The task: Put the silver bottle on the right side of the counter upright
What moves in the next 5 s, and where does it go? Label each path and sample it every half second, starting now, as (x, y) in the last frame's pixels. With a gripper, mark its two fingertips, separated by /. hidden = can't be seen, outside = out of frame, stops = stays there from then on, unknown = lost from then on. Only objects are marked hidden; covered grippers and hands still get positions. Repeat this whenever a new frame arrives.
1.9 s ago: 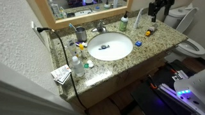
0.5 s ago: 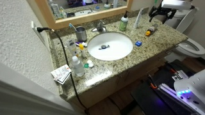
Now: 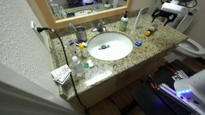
gripper: (164, 25)/(153, 22) (163, 24)/(154, 19) (164, 25)/(155, 20) (167, 25)/(157, 20) (166, 25)/(156, 20) (166, 25)/(156, 21) (161, 30)/(151, 26) (158, 32)/(148, 28) (157, 33)/(148, 29) stops

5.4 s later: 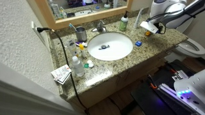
silver bottle with orange cap: (152, 29) (152, 29) (152, 29) (152, 29) (151, 29) (152, 29) (157, 28) (168, 26) (168, 24) (168, 18) (164, 20)
gripper: (156, 32)/(148, 28) (157, 31)/(149, 26) (154, 31)/(145, 28) (153, 32)/(145, 29) (153, 33)/(146, 30) (152, 33)/(147, 31) (157, 31)/(152, 28) (169, 28)/(165, 25) (167, 27)/(163, 24) (171, 19)/(167, 14) (167, 20)/(163, 16)

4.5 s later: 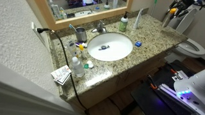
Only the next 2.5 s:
silver bottle with orange cap: (168, 18) (164, 20) (161, 22) (159, 24) stops
gripper: (171, 19)/(167, 14) (167, 20)/(163, 16) (165, 21)/(160, 18) (161, 23)/(158, 20) (160, 23)/(157, 19) (166, 23)/(161, 17)

